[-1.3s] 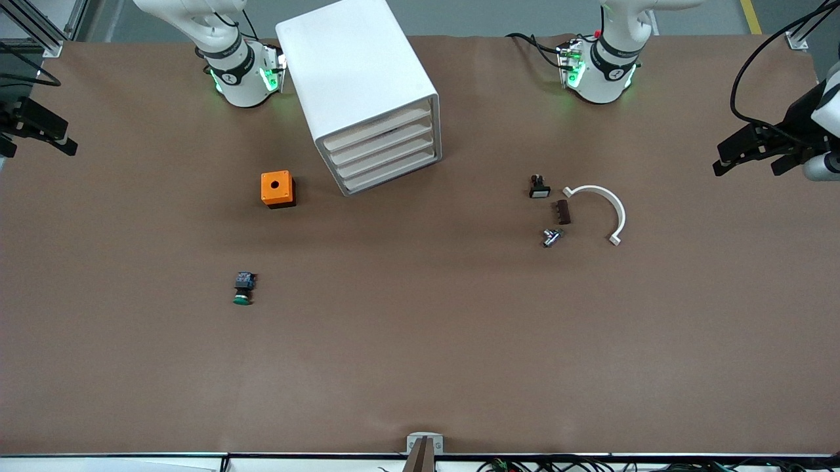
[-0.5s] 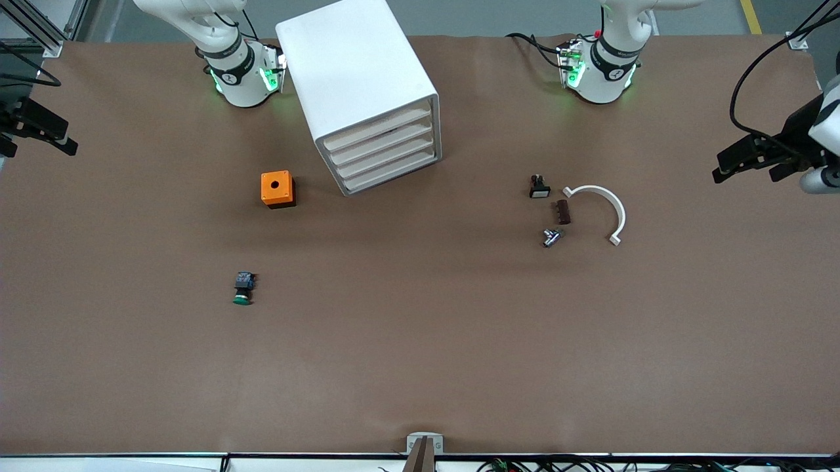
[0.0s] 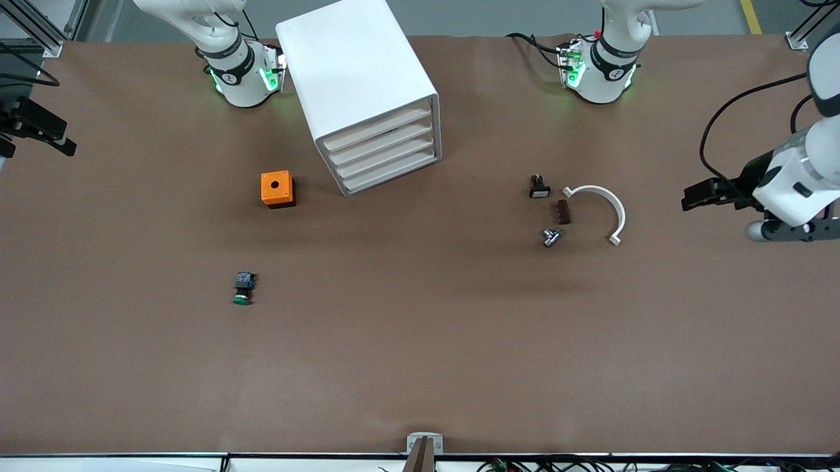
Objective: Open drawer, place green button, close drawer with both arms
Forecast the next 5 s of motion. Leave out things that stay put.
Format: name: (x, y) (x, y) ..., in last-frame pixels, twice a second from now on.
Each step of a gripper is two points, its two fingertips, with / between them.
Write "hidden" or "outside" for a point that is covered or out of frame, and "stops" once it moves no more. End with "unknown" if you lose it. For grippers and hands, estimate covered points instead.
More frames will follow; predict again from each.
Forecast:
green push button: (244, 287) (244, 287) (244, 287) (244, 287) (244, 287) (244, 287) (244, 287) (244, 287) (244, 287) (244, 287) (270, 272)
robot's left gripper: (683, 207)/(731, 206) (616, 227)/(658, 219) (539, 248)/(566, 220) (477, 231)/(488, 197) (446, 201)/(449, 174) (426, 180)/(428, 160) (416, 163)/(417, 147) (409, 150)/(409, 139) (407, 145)/(407, 141) (410, 151)/(410, 148) (424, 174)/(424, 172)
robot's right gripper: (15, 153)/(72, 151) (28, 172)/(84, 171) (69, 218)/(120, 217) (144, 245)/(187, 247) (191, 266)/(229, 268) (207, 282)/(243, 285) (216, 286)/(250, 290) (223, 280)/(255, 285) (230, 277)/(261, 282) (234, 277)/(259, 281) (240, 278)/(255, 281)

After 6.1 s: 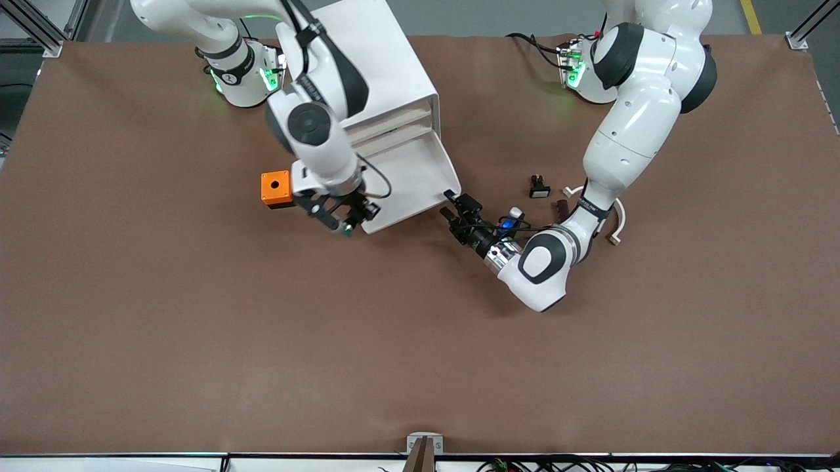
green push button: (352, 222) (385, 196) (396, 193) stops
robot's left gripper: (441, 207)/(444, 192) (456, 224)/(472, 198) (492, 248)/(518, 223) (519, 289)/(545, 264) (525, 297)/(550, 271) (526, 305)/(551, 279) (524, 312)/(548, 286) (509, 314)/(534, 289) (493, 306)/(519, 282) (474, 296)/(501, 271) (452, 279)/(481, 257)
robot's right gripper: (352, 210)/(365, 219) (393, 179)/(403, 190) (401, 180)/(410, 191) (406, 182)/(414, 194) (406, 182)/(419, 201) (381, 186)/(405, 214) (287, 200)/(324, 222) (168, 206)/(214, 218) (80, 211)/(131, 212) (71, 213)/(122, 210) (67, 212)/(118, 210)

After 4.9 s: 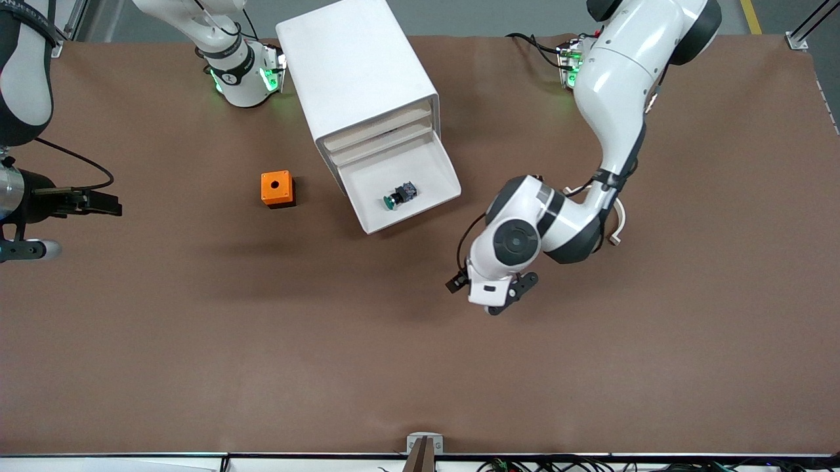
white drawer: (395, 178) (395, 178) (395, 177) (393, 175) (389, 167) (378, 148) (376, 145) stops
robot's left gripper: (455, 282)/(484, 259) (426, 256)/(456, 237) (409, 240)/(439, 222) (399, 230)/(429, 214) (392, 219)/(423, 204) (377, 196)/(407, 181) (371, 182)/(399, 166) (371, 187)/(399, 170) (434, 235)/(469, 215) (595, 207)/(642, 200) (698, 203)/(746, 200)
robot's right gripper: (68, 212)/(118, 210) (61, 213)/(113, 211) (44, 212)/(98, 210) (36, 189)/(91, 187) (29, 179)/(86, 176) (23, 173)/(81, 171) (16, 164)/(75, 161) (21, 156)/(78, 153) (27, 147)/(83, 145) stops

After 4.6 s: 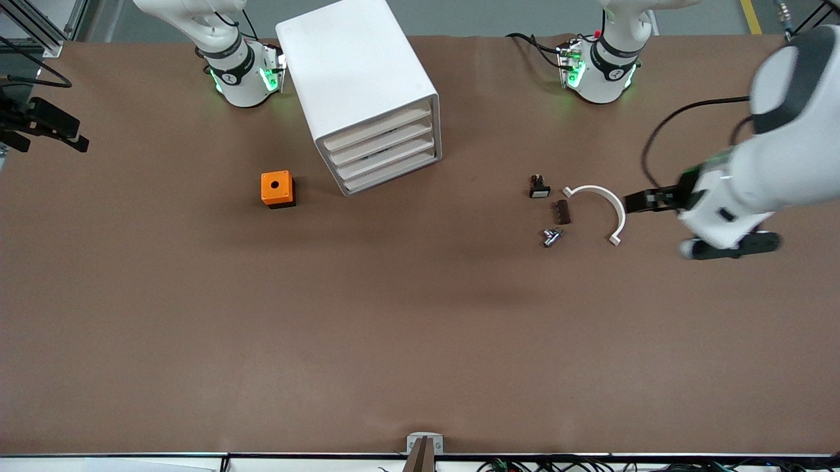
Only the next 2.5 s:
robot's left gripper: (625, 208)/(672, 202) (699, 202)/(747, 199) (699, 208)/(749, 205) (707, 194)/(758, 191) (715, 178)/(769, 177) (712, 178)/(767, 177)

